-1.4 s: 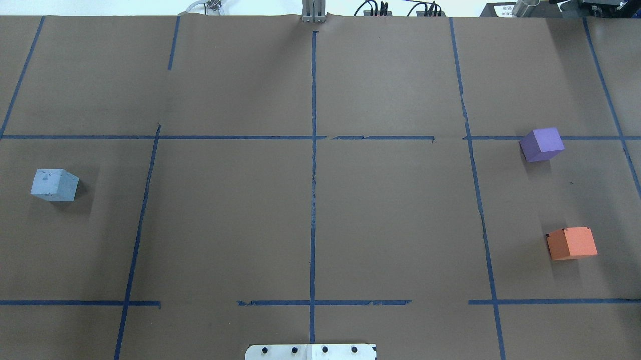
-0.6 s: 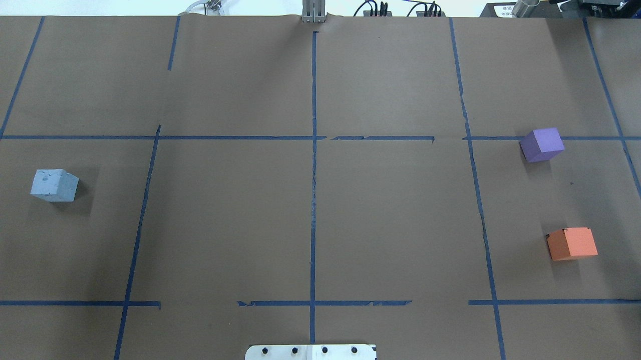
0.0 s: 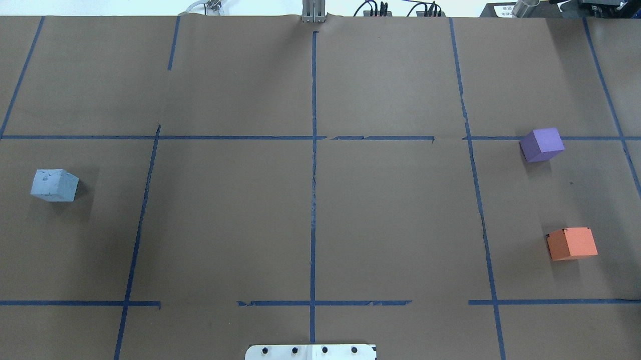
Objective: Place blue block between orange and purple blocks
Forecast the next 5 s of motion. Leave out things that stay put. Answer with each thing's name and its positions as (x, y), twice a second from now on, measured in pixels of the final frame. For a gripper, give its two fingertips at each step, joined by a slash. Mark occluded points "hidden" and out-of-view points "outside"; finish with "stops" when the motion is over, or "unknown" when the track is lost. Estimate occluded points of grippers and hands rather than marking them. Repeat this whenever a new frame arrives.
light blue block: (54, 185) (54, 185) (54, 185) (54, 185) (54, 185) (58, 178) (91, 149) (156, 137) (243, 166) (284, 181) (307, 191)
robot's left gripper: outside (14, 160)/(50, 164) (26, 182)/(62, 185) (38, 195)/(74, 197) (42, 194)/(76, 196) (43, 182)/(69, 183) (72, 147)/(98, 149) (144, 134)/(170, 133) (234, 165)/(261, 163) (289, 182)/(316, 179) (294, 191)/(324, 189)

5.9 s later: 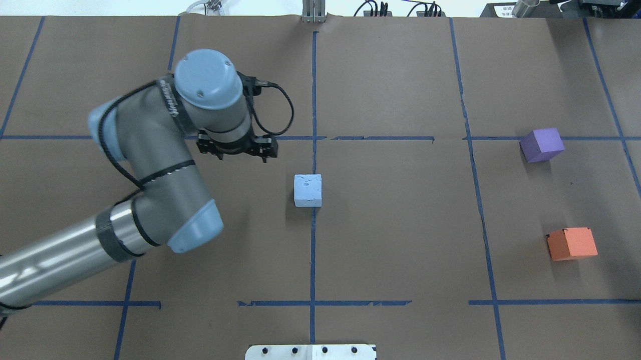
light blue block: (307, 191) (307, 191) (307, 191) (307, 191) (307, 191) (307, 191) (307, 191) (307, 191) (364, 180) (430, 167) (526, 173)
robot's left gripper: (224, 155)/(264, 158) (94, 121)/(134, 133) outside outside outside stops
robot's right gripper: outside (610, 135)/outside (479, 132)/(519, 129) (375, 159)/(416, 159) (319, 171)/(359, 173) (291, 172)/(330, 175) (289, 186)/(326, 188) (292, 189)/(324, 190) (312, 169)/(335, 171) (404, 160)/(429, 157) (507, 170)/(531, 166)

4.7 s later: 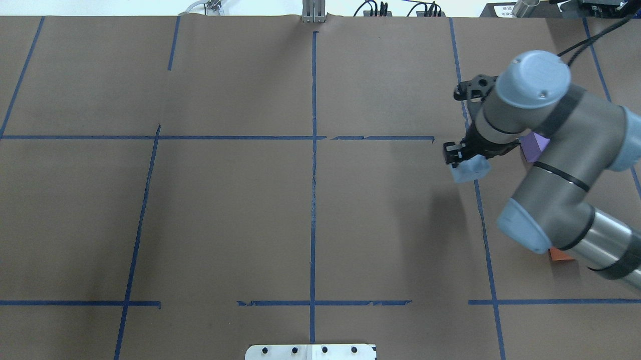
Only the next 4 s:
light blue block: (469, 167) (534, 177) (554, 187) stops
robot's right gripper: (453, 163)/(477, 159) (532, 178)/(556, 175) (541, 184)/(564, 182) (541, 185)/(564, 184) (542, 176)/(578, 173) (602, 167)/(640, 160) outside outside outside

